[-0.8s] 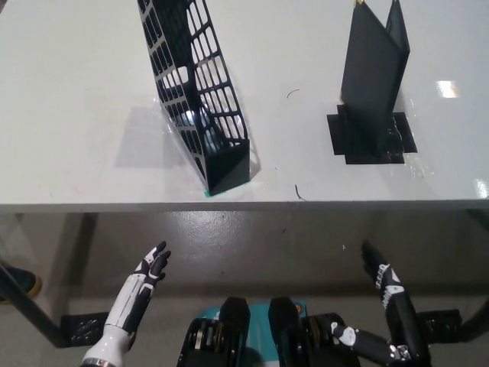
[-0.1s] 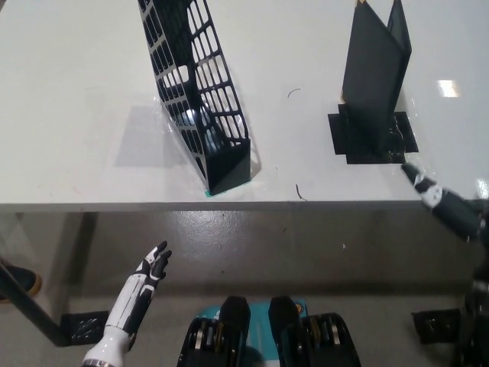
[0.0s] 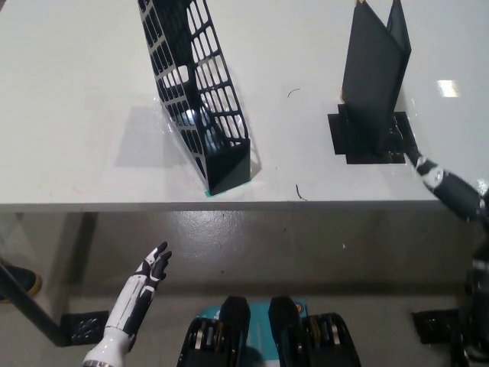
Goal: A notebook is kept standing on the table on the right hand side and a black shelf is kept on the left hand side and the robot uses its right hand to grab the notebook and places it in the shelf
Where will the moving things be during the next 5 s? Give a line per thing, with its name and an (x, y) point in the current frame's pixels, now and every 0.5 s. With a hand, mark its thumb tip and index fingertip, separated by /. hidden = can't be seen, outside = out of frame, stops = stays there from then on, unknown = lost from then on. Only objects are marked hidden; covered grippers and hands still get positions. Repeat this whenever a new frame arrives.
black notebook: (375, 73) (375, 73) (379, 72) (389, 66) (417, 41) (422, 30) (363, 7) (285, 1) (215, 0) (202, 12) (199, 26)
left robot hand: (164, 275)/(170, 252) (165, 279)/(171, 256) (165, 282)/(172, 259) (165, 284)/(172, 261) (165, 283)/(172, 260) (166, 284)/(172, 261) (165, 288)/(172, 265) (167, 291)/(173, 268) (168, 295)/(175, 272) (169, 299)/(177, 276) (170, 300)/(177, 277)
right robot hand: (406, 148)/(487, 86) (391, 104)/(473, 36) (375, 95)/(441, 58) (369, 82)/(420, 71) (400, 47)/(438, 40) (407, 29)/(446, 21) (343, 6)/(392, 4) (261, 0)/(309, 0) (186, 0)/(231, 0) (178, 0)/(217, 0) (181, 16)/(214, 0)

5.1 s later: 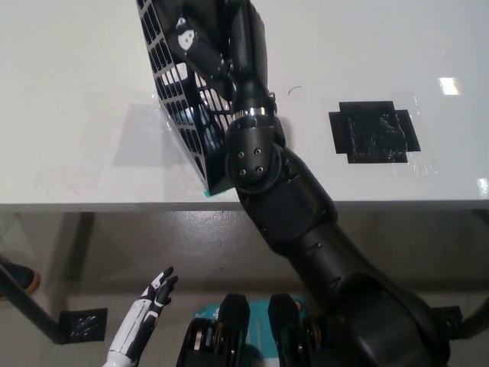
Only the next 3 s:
black notebook: (199, 28) (199, 41) (193, 65) (190, 83) stops
left robot hand: (170, 300)/(177, 277) (169, 304)/(176, 281) (169, 307)/(176, 284) stops
right robot hand: (181, 20)/(214, 0) (185, 36)/(215, 7) (173, 63)/(202, 0) (145, 81)/(189, 0) (197, 56)/(268, 0) (272, 97)/(358, 32) (336, 180)/(420, 79)

